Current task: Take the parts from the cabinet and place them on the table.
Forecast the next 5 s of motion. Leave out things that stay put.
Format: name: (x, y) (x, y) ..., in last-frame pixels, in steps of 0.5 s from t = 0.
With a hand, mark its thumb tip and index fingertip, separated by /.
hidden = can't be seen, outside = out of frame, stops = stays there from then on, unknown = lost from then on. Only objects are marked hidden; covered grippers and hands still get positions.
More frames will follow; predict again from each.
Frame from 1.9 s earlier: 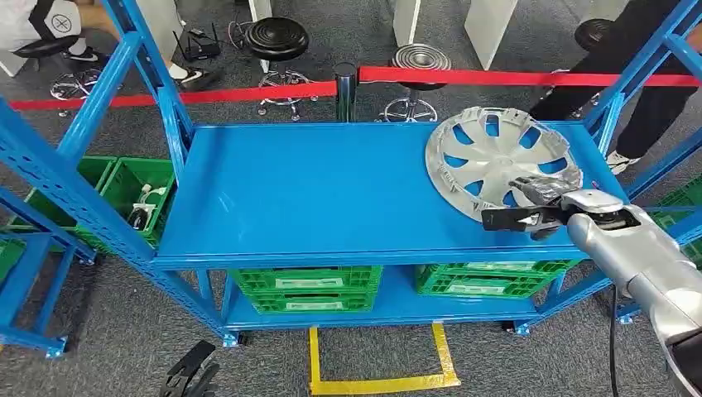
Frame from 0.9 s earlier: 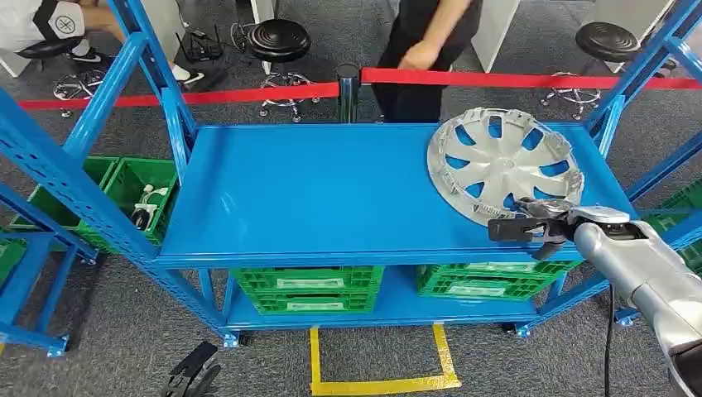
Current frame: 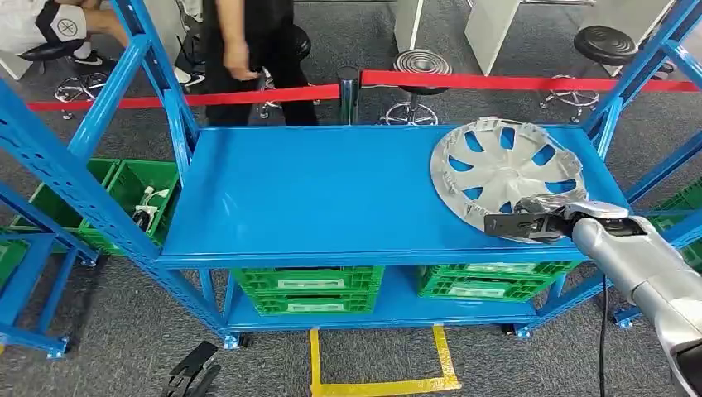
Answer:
silver wheel cover: (509, 180) (505, 173) (493, 151) (489, 135) (487, 156) (486, 166) stops
right robot hand: (523, 232)/(514, 208) (516, 226)/(506, 198) (499, 189)/(492, 163) (505, 144)/(500, 112) (530, 109)/(521, 83) (549, 84)/(537, 63) (546, 79)/(533, 56) (497, 103)/(484, 52) (475, 135)/(470, 73) (498, 149)/(489, 85) (505, 168)/(495, 105)
left robot hand: (218, 367)/(174, 383) (217, 365)/(173, 382) (216, 365)/(172, 381) (219, 362)/(174, 379) (220, 360)/(175, 378) (220, 359)/(175, 377) (220, 358)/(175, 376) (220, 352)/(175, 372) (223, 352)/(178, 372) outside outside

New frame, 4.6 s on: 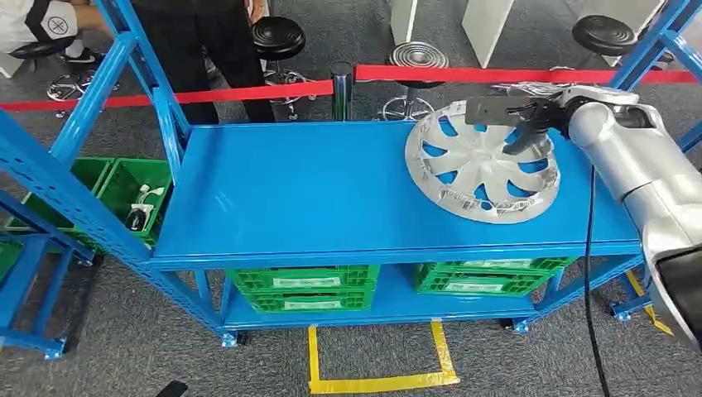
right robot hand: (505, 151)/(494, 87) (506, 172)/(495, 109) (507, 193)/(497, 132) (508, 214)/(499, 155) (486, 213)/(457, 156) (469, 206)/(441, 146) (470, 216)/(445, 158) (484, 230)/(460, 176) (499, 241)/(474, 187) (504, 248)/(480, 196) (492, 237)/(477, 204)

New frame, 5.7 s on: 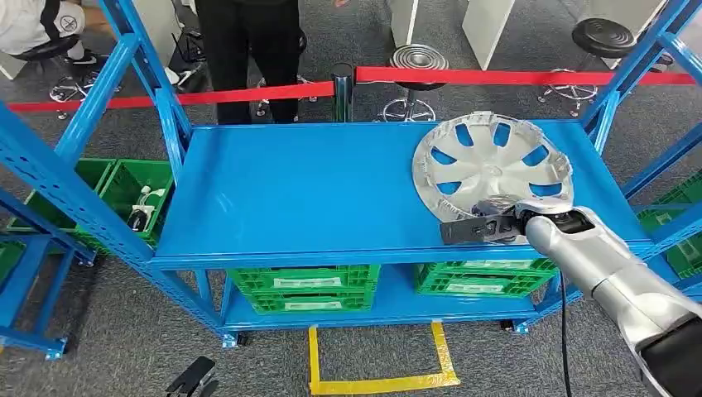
silver wheel cover: (493, 177) (486, 175) (488, 157) (500, 115) (512, 72) (543, 25) (544, 10) (521, 12) (515, 15) (508, 10) (503, 8)
right robot hand: (484, 231)/(473, 208) (480, 229)/(468, 207) (483, 202)/(475, 184) (499, 137)/(502, 127) (514, 72)/(528, 70) (588, 15)/(610, 12) (621, 1)/(642, 0) (625, 0)/(645, 0) (638, 0)/(656, 0) (622, 0)/(641, 0) (620, 0)/(638, 0)
left robot hand: (216, 382)/(173, 395) (223, 383)/(175, 394) (224, 386)/(174, 393) (217, 390)/(171, 395) (209, 395)/(168, 395) (209, 395)/(168, 395) (210, 393)/(168, 395) (212, 392)/(169, 395) (217, 384)/(173, 393) (217, 380)/(173, 392) (211, 380)/(173, 388)

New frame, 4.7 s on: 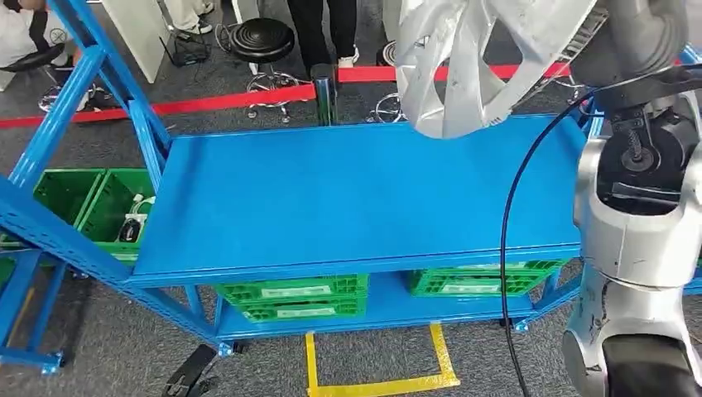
silver wheel cover: (500, 7) (504, 8) (501, 6) (499, 9) (501, 10) (502, 16) (476, 30) (422, 44) (404, 44) (391, 45) (382, 47)
right robot hand: (605, 0)/(625, 0) (623, 0)/(641, 0) (615, 0)/(634, 0) (615, 0)/(634, 0) (603, 0)/(621, 0) (601, 0)/(620, 0) (561, 0)/(581, 0) (509, 0)/(530, 0) (470, 0)/(491, 0) (448, 1)/(468, 0) (437, 2)/(457, 0)
left robot hand: (214, 381)/(171, 393) (209, 380)/(173, 388) (209, 383)/(172, 391) (207, 380)/(170, 388) (191, 387)/(152, 395) (182, 388)/(145, 395) outside outside outside outside outside

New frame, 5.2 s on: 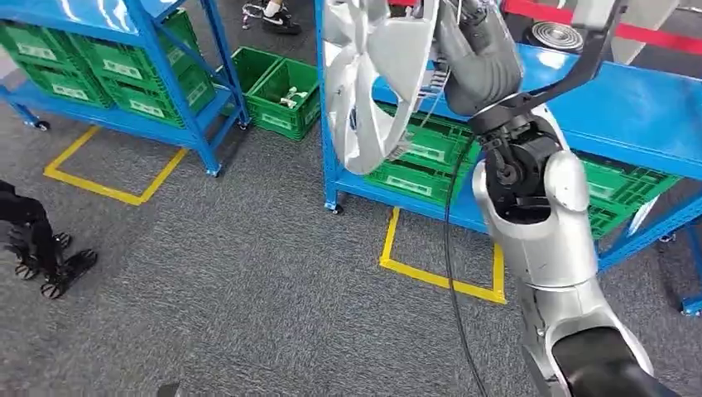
silver wheel cover: (378, 48) (384, 55) (366, 59) (333, 62) (310, 63) (322, 63) (280, 50) (280, 59) (288, 57) (298, 52) (297, 48)
right robot hand: (432, 2)/(453, 0) (442, 6)/(462, 0) (423, 10)/(443, 1) (387, 13)/(407, 3) (361, 15)/(381, 4) (377, 11)/(397, 0) (327, 2)/(347, 0) (337, 6)/(358, 0) (341, 5)/(362, 0) (353, 1)/(374, 0) (350, 0)/(371, 0)

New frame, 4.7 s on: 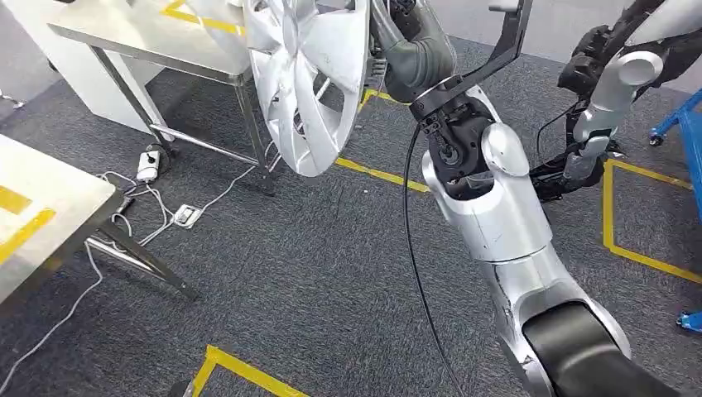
silver wheel cover: (306, 49) (291, 47) (313, 48) (320, 0) (373, 0) (360, 0) (375, 0) (358, 0) (352, 1) (352, 2) (351, 7)
right robot hand: (363, 0)/(384, 0) (341, 0)/(362, 0) (365, 0)/(386, 0) (378, 0)/(398, 0) (432, 0)/(452, 0) (408, 0)/(428, 0) (435, 0)/(455, 0) (421, 0)/(441, 0) stops

